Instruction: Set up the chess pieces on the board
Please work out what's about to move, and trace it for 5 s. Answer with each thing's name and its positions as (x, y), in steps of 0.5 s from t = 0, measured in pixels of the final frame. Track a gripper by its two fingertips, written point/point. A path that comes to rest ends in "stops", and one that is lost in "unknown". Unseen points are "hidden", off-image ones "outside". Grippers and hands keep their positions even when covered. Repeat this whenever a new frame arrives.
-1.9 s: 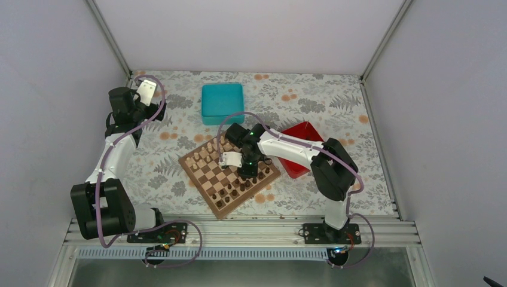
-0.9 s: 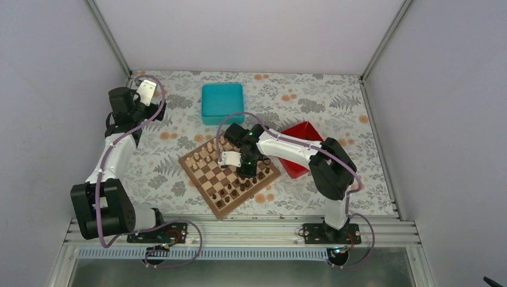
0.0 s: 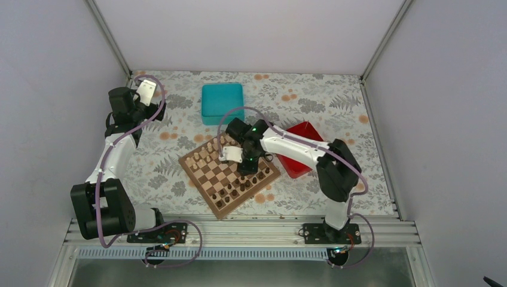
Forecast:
robot's right gripper: (243, 174)/(244, 166) (286, 137)/(291, 129) (301, 140)/(307, 133) (305, 140)/(311, 132) (305, 142)/(311, 136) (307, 141)/(308, 140) (281, 132)/(282, 130) (250, 158)/(251, 156) (248, 171)/(248, 169) stops

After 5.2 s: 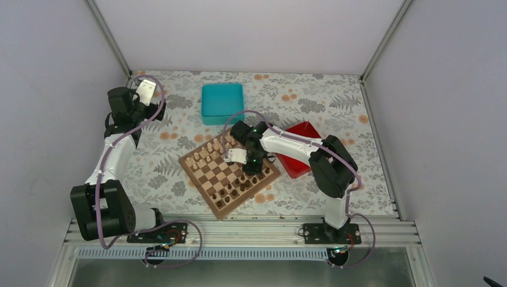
robot's left gripper: (140, 90)/(165, 100) (140, 90)/(165, 100) (140, 90)/(165, 100) (140, 90)/(165, 100) (140, 90)/(165, 100) (140, 90)/(164, 100) (140, 90)/(164, 100) (140, 90)/(164, 100) (140, 92)/(164, 102) (103, 88)/(131, 96) (86, 96)/(116, 100)
robot's right gripper: (249, 175)/(250, 170) (251, 162)/(253, 155) (285, 133)/(290, 126) (282, 141)/(287, 134) (280, 143)/(286, 136) (281, 139)/(282, 136) (283, 138)/(284, 137) (292, 135)/(296, 130) (294, 147)/(299, 140) (289, 148)/(292, 139) (287, 145)/(287, 136)

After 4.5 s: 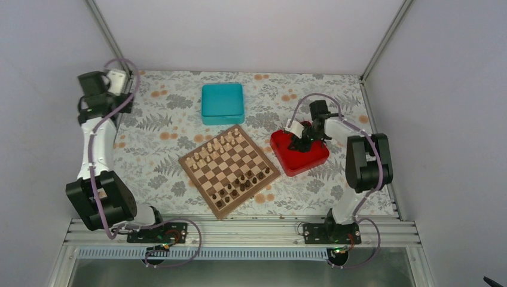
dark chess pawn: hidden (278, 145) (278, 145) (278, 145) (278, 145) (278, 145) hidden hidden hidden hidden (255, 167)
robot's left gripper: (98, 88)/(127, 96) (86, 96)/(116, 100) (93, 96)/(122, 101) (98, 97)/(126, 103) (100, 97)/(128, 103) (107, 96)/(134, 102) (124, 89)/(149, 99) (135, 84)/(159, 95) stops
robot's right gripper: (289, 148)/(292, 139) (287, 145)/(286, 135) (287, 148)/(285, 138) (281, 151)/(278, 141) (278, 149)/(275, 143) (280, 145)/(280, 143) (286, 137)/(285, 135) (262, 151)/(262, 149) (259, 166)/(258, 164) (256, 168)/(255, 166) (256, 168)/(255, 166)

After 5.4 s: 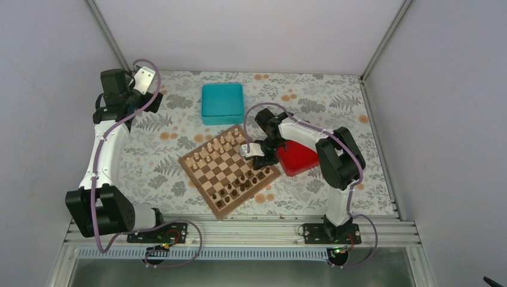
robot's left gripper: (135, 81)/(161, 93) (135, 81)/(160, 93) (139, 81)/(164, 94) (149, 81)/(173, 95) stops
robot's right gripper: (256, 169)/(254, 165) (257, 169)/(255, 163) (282, 140)/(281, 132) (308, 135)/(307, 128) (309, 135)/(308, 128) (308, 134)/(307, 127) (307, 134)/(306, 127) (306, 136)/(305, 129) (306, 133)/(306, 131) (303, 130)/(303, 128) (293, 131)/(293, 129)

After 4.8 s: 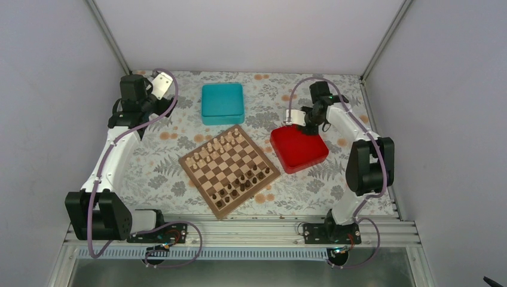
dark chess pawn: hidden hidden (288, 143) (288, 143) (289, 143) (289, 143) (288, 142) (289, 141) hidden hidden (262, 165)
robot's right gripper: (298, 129)/(298, 127) (289, 138)/(289, 136) (290, 138)/(291, 134) (295, 142)/(297, 135) (293, 141)/(294, 132) (290, 144)/(290, 136) (288, 142)/(289, 138) (288, 142)/(288, 140) (280, 131)/(280, 129) (262, 160)/(261, 158) (263, 164)/(262, 162)

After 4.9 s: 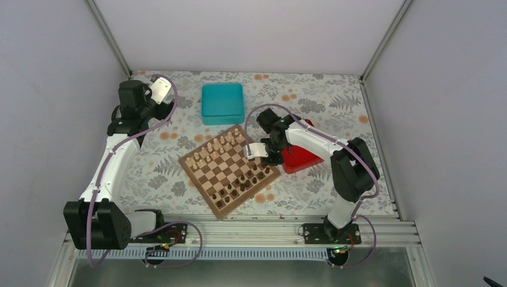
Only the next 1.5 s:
robot's right gripper: (263, 165)/(263, 163) (262, 164)/(261, 162) (262, 166)/(261, 161) (267, 144)/(268, 120)

